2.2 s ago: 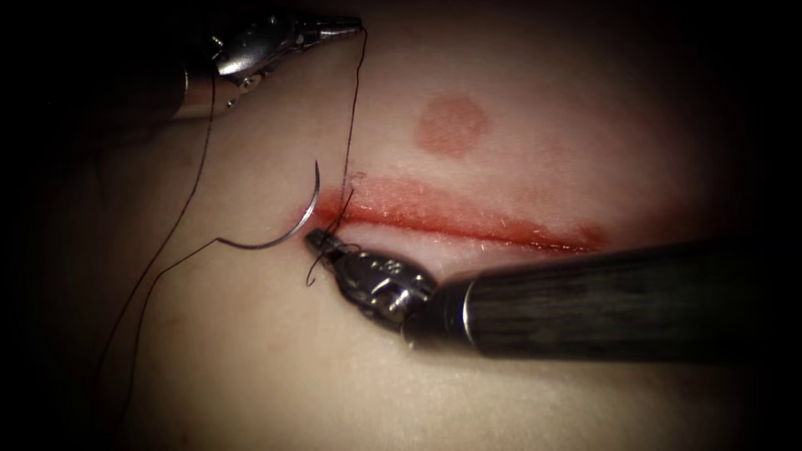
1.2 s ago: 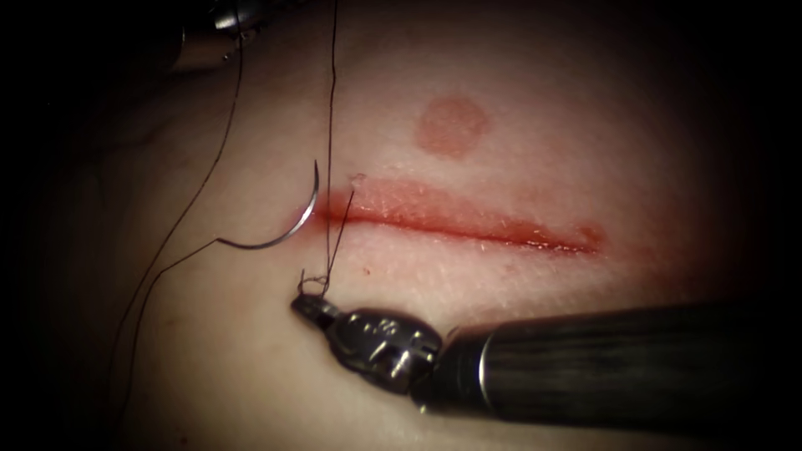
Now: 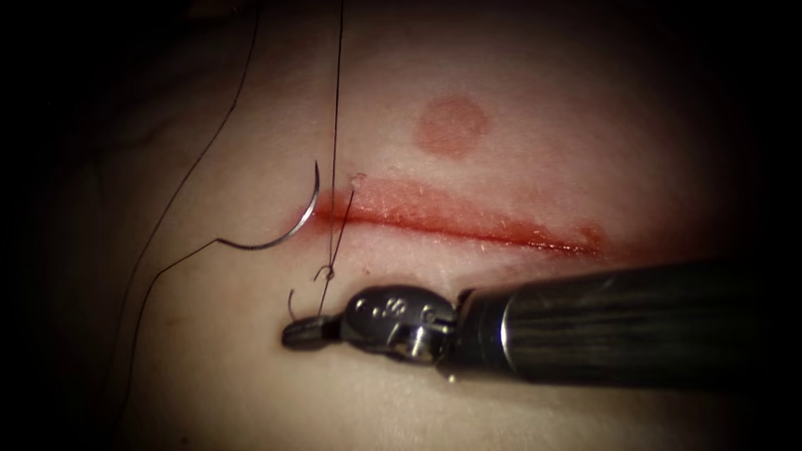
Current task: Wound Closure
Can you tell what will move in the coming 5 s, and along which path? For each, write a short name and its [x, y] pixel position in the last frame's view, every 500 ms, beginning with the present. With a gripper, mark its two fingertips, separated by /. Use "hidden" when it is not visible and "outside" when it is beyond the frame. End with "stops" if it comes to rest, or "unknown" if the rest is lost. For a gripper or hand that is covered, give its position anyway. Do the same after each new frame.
black suture thread: [237, 200] [234, 213] [238, 221] [242, 222] [243, 222] [243, 222] [252, 222] [257, 222] [258, 222] [257, 222] [254, 227]
right gripper: [283, 332]/[283, 341] [252, 365]/[254, 374] [248, 381]/[253, 390] [266, 382]/[271, 390] [272, 380]/[277, 387] [271, 380]/[276, 387] [266, 372]/[271, 380] [268, 378]/[273, 386] stops

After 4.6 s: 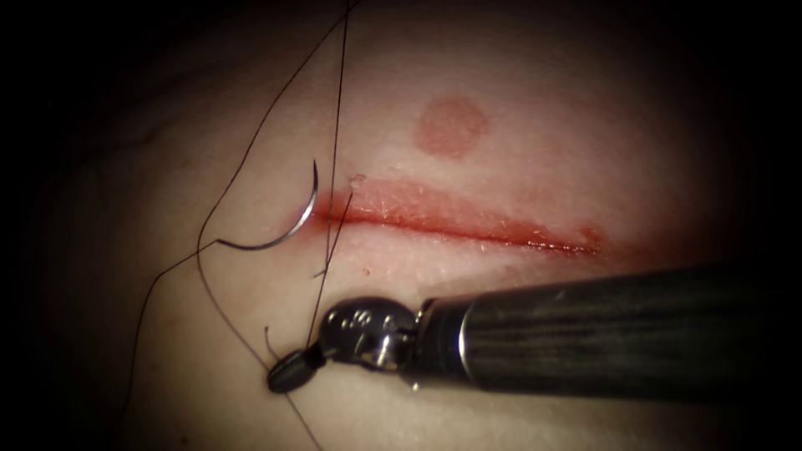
black suture thread: [257, 222] [253, 228] [247, 228] [241, 228] [256, 221] stops
left gripper: outside outside outside outside [291, 19]/[296, 58] [275, 63]/[274, 104] [304, 113]/[303, 140] [332, 143]/[332, 159] [337, 145]/[339, 159] [342, 147]/[346, 159] [337, 140]/[345, 154]

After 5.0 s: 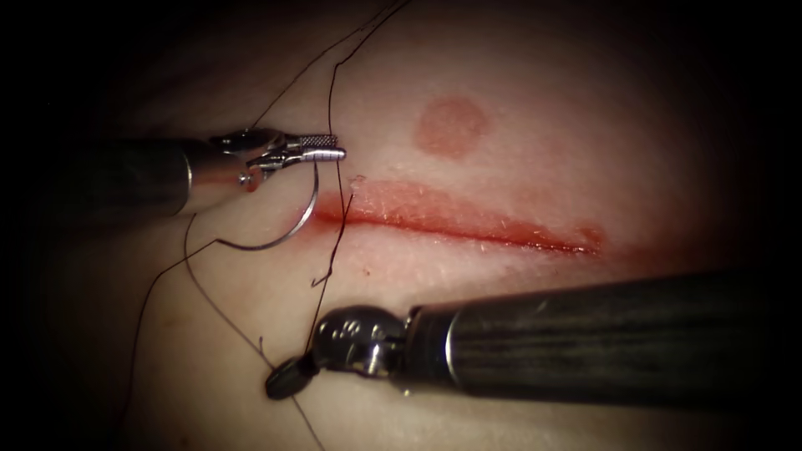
left gripper: [337, 140]/[345, 154] [323, 143]/[330, 155] [321, 144]/[327, 158] [318, 146]/[325, 162] [330, 147]/[337, 162] [345, 150]/[349, 160] [354, 145]/[357, 152] [362, 135]/[364, 141] [369, 109]/[370, 114] [371, 72]/[373, 77] [377, 47]/[378, 53]

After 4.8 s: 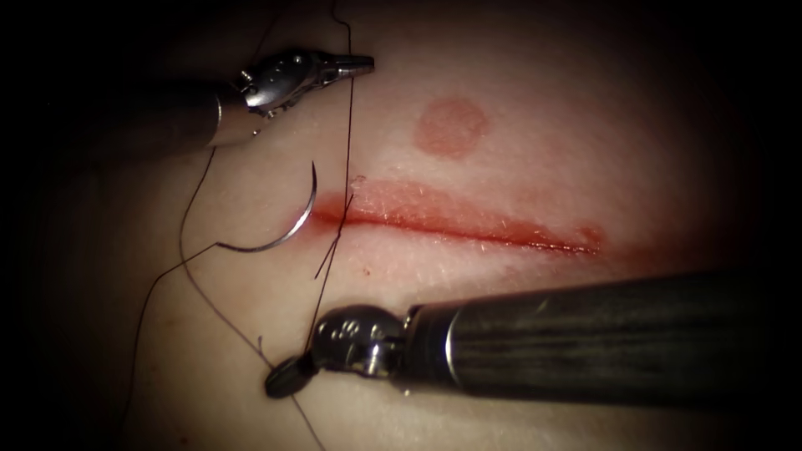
left gripper: [372, 61]/[373, 68] [385, 25]/[386, 31] [390, 4]/[391, 10] [383, 6]/[385, 12] [379, 5]/[380, 10] [377, 0]/[378, 3] [375, 0]/[377, 3] [378, 0]/[379, 1] [380, 0]/[381, 0] [375, 0]/[376, 3] [372, 1]/[373, 7]
right gripper: [266, 390]/[271, 397] [269, 390]/[274, 397] [272, 389]/[277, 396] [277, 386]/[282, 394] [280, 386]/[285, 393] [272, 388]/[277, 396] [253, 389]/[258, 397] [252, 394]/[258, 401] [257, 399]/[264, 407] [263, 379]/[272, 407] [302, 320]/[313, 363]

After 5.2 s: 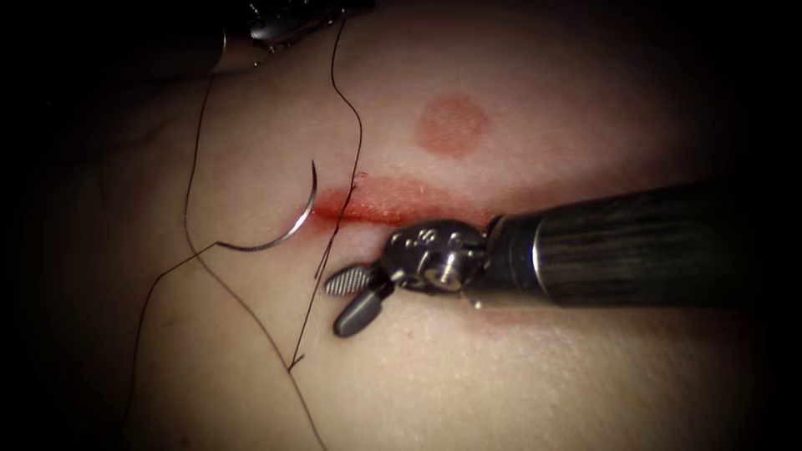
black suture thread: [251, 231] [246, 232] [241, 234] [238, 236] [239, 240] [243, 245] [244, 250] [248, 247] [253, 244] [254, 247] [255, 252]
left gripper: [372, 1]/[373, 8] [357, 0]/[358, 5] [337, 13]/[340, 19] [324, 22]/[326, 30] [316, 35]/[318, 45] [310, 58]/[312, 68] [314, 120]/[316, 130] [326, 159]/[327, 168] [337, 174]/[337, 184] [344, 193]/[344, 203] [343, 199]/[343, 209]
right gripper: [327, 291]/[337, 335] [312, 199]/[313, 207] [306, 167]/[307, 174] [300, 147]/[301, 155] [298, 137]/[299, 144] [301, 129]/[301, 135] [307, 119]/[307, 125] [308, 130]/[307, 137] [306, 124]/[305, 132] [305, 107]/[306, 117] [301, 127]/[311, 149]

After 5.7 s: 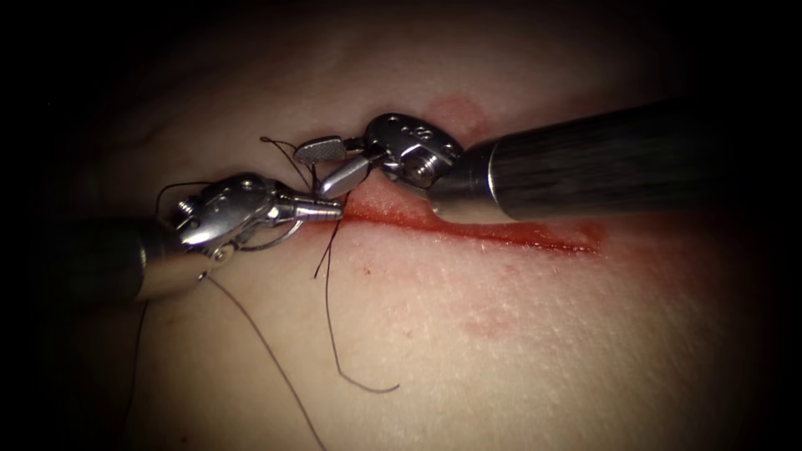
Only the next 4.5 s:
left gripper: [342, 207]/[341, 217] [341, 200]/[340, 210] [340, 198]/[339, 207] [340, 203]/[338, 211] [340, 207]/[338, 216] [339, 210]/[337, 219] [336, 210]/[334, 219] [332, 211]/[330, 220] [325, 215]/[322, 224] [315, 219]/[312, 228]
right gripper: [294, 155]/[320, 194] [300, 161]/[329, 204] [304, 187]/[342, 225] [307, 226]/[355, 254] [306, 199]/[349, 234] [306, 178]/[344, 220] [310, 206]/[351, 241] [311, 244]/[358, 270] [295, 277]/[345, 296] [296, 316]/[343, 327]

